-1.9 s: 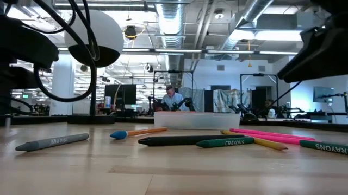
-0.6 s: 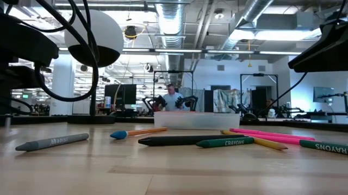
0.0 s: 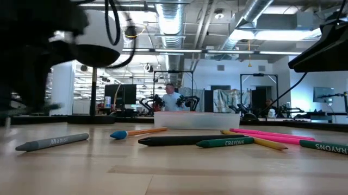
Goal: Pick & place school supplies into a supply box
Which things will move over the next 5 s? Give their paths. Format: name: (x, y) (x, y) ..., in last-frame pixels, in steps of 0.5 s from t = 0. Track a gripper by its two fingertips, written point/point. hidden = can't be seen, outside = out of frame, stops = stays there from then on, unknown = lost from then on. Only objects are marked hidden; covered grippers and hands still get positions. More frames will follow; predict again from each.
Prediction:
dark gray-green crayon: (32, 111) (152, 82) (181, 84) (178, 99) hidden hidden hidden hidden hidden hidden hidden
pink marker: (272, 134) (272, 134) (272, 134) (272, 134) (272, 134) (272, 134) (272, 134) (272, 134) (272, 134) (278, 134) (298, 134)
robot's left gripper: (44, 112)/(43, 112) (155, 82)/(155, 82) (185, 83)/(185, 83) (181, 102)/(181, 102) (181, 101)/(182, 103) (169, 76)/(167, 77) (131, 50)/(127, 53) (106, 30)/(99, 32) stops
robot's right gripper: (295, 70)/(290, 67) (295, 70)/(290, 67) (296, 86)/(293, 83) (295, 85)/(291, 82) (292, 85)/(289, 83) (274, 99)/(270, 99) (250, 104)/(249, 105) (251, 107)/(250, 108) (247, 128)/(247, 126) (258, 139)/(257, 137) (282, 145)/(280, 143)

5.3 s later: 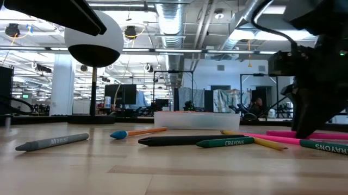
pink marker: (310, 135) (310, 135) (310, 135) (310, 135) (310, 135) (310, 135) (311, 135) (312, 135) (312, 135) (307, 133) (283, 122)
robot's right gripper: (302, 139)/(298, 138) (308, 145)/(305, 144) (310, 146)/(304, 144) (317, 147)/(310, 145) (315, 146)/(313, 146) (318, 147)/(314, 146) (326, 148)/(321, 147) (320, 147)/(318, 146) (318, 146)/(315, 146) (310, 145)/(309, 144) (285, 130)/(283, 129)

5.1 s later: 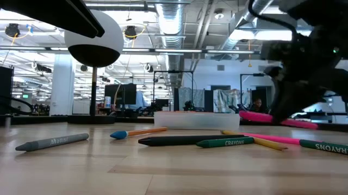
pink marker: (278, 120) (225, 95) (203, 99) (202, 108) hidden hidden hidden hidden hidden hidden hidden
robot's left gripper: (103, 33)/(96, 34) (102, 35)/(95, 36) (102, 35)/(95, 35) (103, 35)/(98, 36) (111, 42)/(108, 43) (129, 97)/(131, 97) (148, 105)/(150, 104) (153, 118)/(155, 119) (149, 123)/(151, 124) (146, 125)/(148, 127) (148, 140)/(151, 144)
robot's right gripper: (272, 121)/(271, 121) (213, 89)/(213, 89) (200, 97)/(200, 97) (198, 108)/(199, 107) (196, 101)/(197, 98) (203, 56)/(201, 55) (250, 50)/(246, 49) (280, 25)/(275, 25) (279, 22)/(274, 21) stops

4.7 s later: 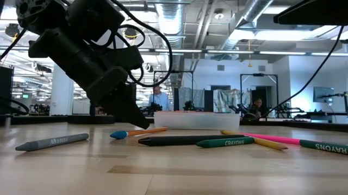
orange pencil with blue eraser: (139, 132) (147, 133) (151, 133) (142, 132) (133, 132) (123, 132) (114, 132) (115, 132) (139, 115) (175, 88) (195, 83)
robot's left gripper: (146, 125)/(149, 127) (150, 142)/(154, 147) (144, 150)/(144, 154) (142, 153)/(140, 156) (118, 145)/(117, 147) (101, 137)/(99, 139) (91, 138)/(89, 139) (102, 136)/(102, 136) (119, 127)/(119, 127) (165, 91)/(165, 91) (189, 85)/(189, 85)
robot's right gripper: (279, 22)/(275, 21) (279, 22)/(275, 21) (280, 27)/(275, 26) (280, 27)/(276, 26) (281, 27)/(276, 26) (281, 28)/(276, 27) stops

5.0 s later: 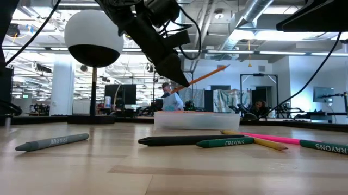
orange pencil with blue eraser: (195, 81) (199, 102) (192, 109) (191, 113) stops
pink pen: (278, 139) (278, 139) (278, 139) (278, 139) (278, 139) (278, 139) (278, 139) (278, 139) (281, 139) (303, 139) (306, 134)
robot's left gripper: (189, 85)/(189, 85) (189, 105)/(189, 105) (185, 108)/(185, 110) (185, 100)/(184, 103) (130, 103)/(125, 109) (106, 66)/(104, 74) (101, 64)/(100, 72) stops
robot's right gripper: (283, 30)/(277, 29) (284, 30)/(278, 29) (284, 32)/(278, 31) (284, 38)/(276, 40) (273, 97)/(269, 98) (270, 125)/(269, 124) (274, 132)/(271, 131) (278, 135)/(276, 133) (287, 139)/(283, 137) (322, 148)/(317, 145) (324, 149)/(323, 148)

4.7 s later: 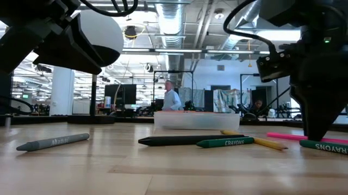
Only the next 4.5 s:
pink pen: (314, 139) (299, 129) (285, 118) (268, 110) (243, 115) (219, 119) (199, 123) stops
robot's left gripper: (101, 64)/(100, 72) (101, 64)/(100, 72) (102, 63)/(100, 71) (102, 63)/(100, 71) (102, 63)/(101, 71) (102, 63)/(101, 71) (101, 66)/(100, 73) (90, 98)/(88, 103) (90, 106)/(90, 108) (83, 115)/(91, 113)
robot's right gripper: (325, 149)/(321, 147) (323, 149)/(323, 148) (307, 141)/(306, 141) (245, 99)/(245, 99) (195, 88)/(195, 88) (194, 98)/(194, 98) (194, 98)/(196, 96) (206, 77)/(205, 75) (240, 52)/(238, 51) (263, 39)/(260, 38)

